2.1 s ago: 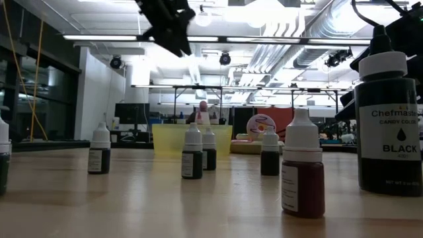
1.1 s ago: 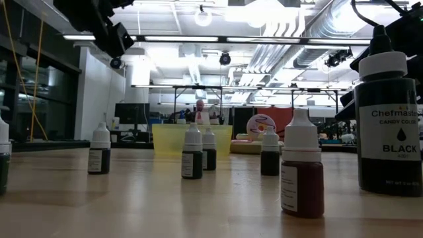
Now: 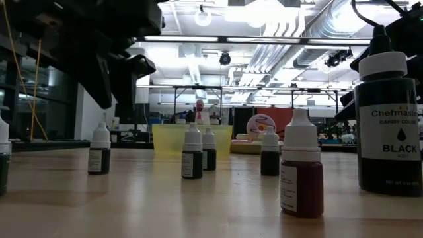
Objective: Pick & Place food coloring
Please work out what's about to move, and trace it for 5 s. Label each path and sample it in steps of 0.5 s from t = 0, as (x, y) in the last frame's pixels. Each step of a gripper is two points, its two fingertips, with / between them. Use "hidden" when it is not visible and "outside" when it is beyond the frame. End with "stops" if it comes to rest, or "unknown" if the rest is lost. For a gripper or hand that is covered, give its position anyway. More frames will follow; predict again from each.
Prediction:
small dark food coloring bottle: (99, 149) (99, 149) (99, 149) (99, 149) (99, 149) (99, 149) (102, 137) (109, 105) (117, 73) (130, 54) (152, 57)
black robot gripper: (106, 108)/(126, 118) (97, 104)/(122, 114) (96, 115)/(119, 124) (93, 128)/(116, 136) (89, 134)/(113, 140) (91, 141)/(112, 146) (93, 132)/(113, 137) (103, 100)/(119, 104) (113, 68)/(124, 72) (128, 50)/(136, 54) (150, 54)/(156, 56)

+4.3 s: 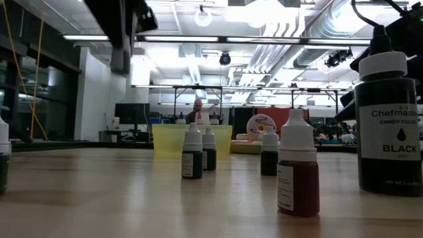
small dark food coloring bottle: (121, 54) (143, 56) (165, 58) (185, 65) (196, 87) (207, 109) (211, 122) (213, 129) hidden hidden hidden
black robot gripper: (119, 48)/(128, 53) (141, 52)/(148, 55) (163, 56)/(169, 57) (183, 64)/(187, 63) (194, 85)/(199, 85) (204, 106)/(210, 106) (208, 120)/(214, 120) (210, 129)/(217, 129) (210, 133)/(217, 133) (211, 138)/(217, 138) (209, 139)/(220, 139)

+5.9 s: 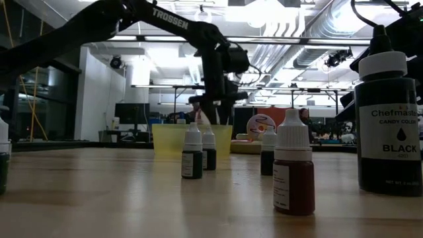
black robot gripper: (214, 126)/(223, 125) (205, 87)/(213, 85) (196, 48)/(203, 45) (169, 53)/(172, 50) (129, 68)/(139, 69) (77, 82)/(104, 89) (5, 97)/(65, 106) (0, 101)/(65, 110) (0, 100)/(41, 110) (0, 121)/(30, 129) (0, 136)/(29, 141)

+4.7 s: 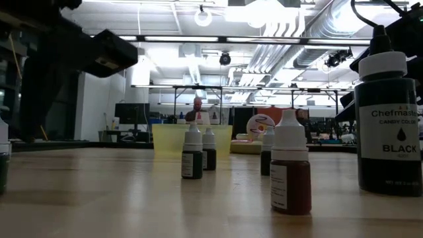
small green food coloring bottle: (1, 156) (1, 156) (1, 156) (1, 156) (7, 143) (26, 85) (62, 19) (123, 21) (163, 43) (180, 62) (192, 93)
black robot gripper: (0, 132)/(27, 138) (0, 139)/(30, 143) (0, 139)/(28, 143) (0, 138)/(22, 142) (1, 126)/(26, 131) (17, 65)/(51, 77) outside (150, 26)/(156, 26) (161, 36)/(167, 37) (179, 56)/(184, 56) (190, 85)/(196, 85)

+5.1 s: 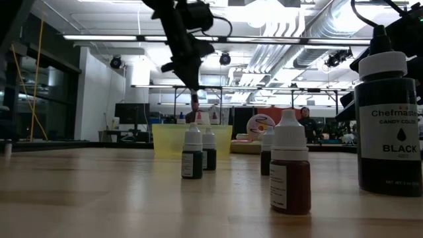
small green food coloring bottle: (194, 100) (198, 119) (204, 129) hidden hidden hidden hidden hidden hidden hidden hidden
black robot gripper: (192, 91)/(198, 91) (196, 112)/(202, 112) (202, 123)/(209, 123) (200, 130)/(207, 130) (201, 137)/(209, 137) (203, 134)/(212, 133) (205, 128)/(214, 127) (206, 111)/(214, 109) (202, 80)/(210, 77) (206, 46)/(211, 42) (220, 32)/(225, 24)

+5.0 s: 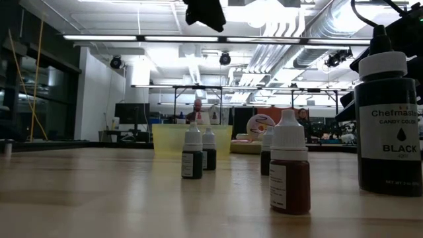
small dark food coloring bottle: (270, 152) (270, 152) (270, 152) (270, 152) (270, 152) (270, 152) (270, 152) (270, 152) (270, 151) (262, 127) (252, 97)
black robot gripper: (220, 32)/(225, 24) (232, 54)/(237, 50) (245, 78)/(250, 76) (263, 108)/(268, 106) (258, 130)/(270, 130) (266, 146)/(275, 142) (267, 145)/(276, 142) (267, 145)/(275, 142) (267, 145)/(274, 143) (259, 122)/(265, 119) (248, 92)/(254, 90)

